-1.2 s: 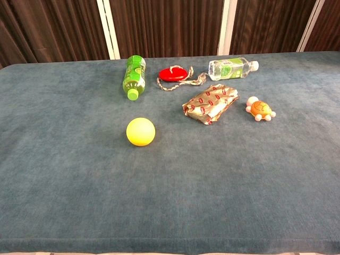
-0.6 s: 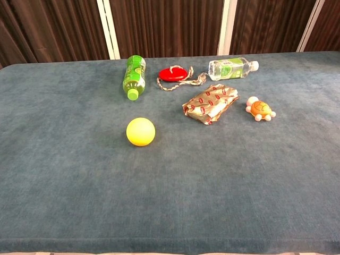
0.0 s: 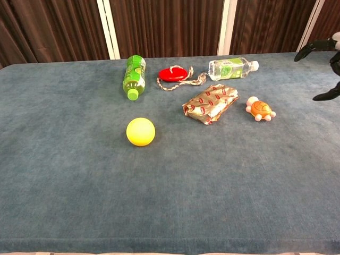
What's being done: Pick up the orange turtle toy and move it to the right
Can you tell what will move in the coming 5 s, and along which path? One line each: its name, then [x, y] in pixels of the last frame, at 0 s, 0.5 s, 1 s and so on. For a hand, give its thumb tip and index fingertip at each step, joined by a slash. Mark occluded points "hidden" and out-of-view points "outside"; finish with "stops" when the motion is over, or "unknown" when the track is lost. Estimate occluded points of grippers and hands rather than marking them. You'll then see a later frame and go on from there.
orange turtle toy: [260, 109] [260, 109] [260, 110] [267, 112] [281, 115] [290, 120] [295, 124] [292, 125] [292, 125] [293, 126] [299, 124]
five-fingered robot hand: [313, 99]/[295, 60] [277, 115]/[263, 85] [262, 120]/[254, 100] [256, 119]/[260, 107] [263, 117]/[280, 107] [275, 123]/[288, 112] [290, 133]/[285, 115] [299, 140]/[283, 104] [294, 138]/[283, 110] [287, 137]/[286, 117] [297, 136]/[292, 113]

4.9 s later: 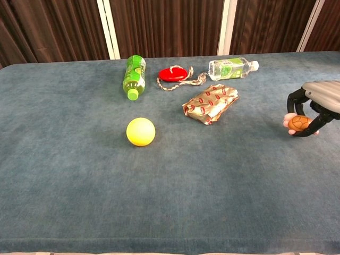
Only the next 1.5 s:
five-fingered robot hand: [293, 135]/[292, 115] [311, 141]/[295, 108] outside outside

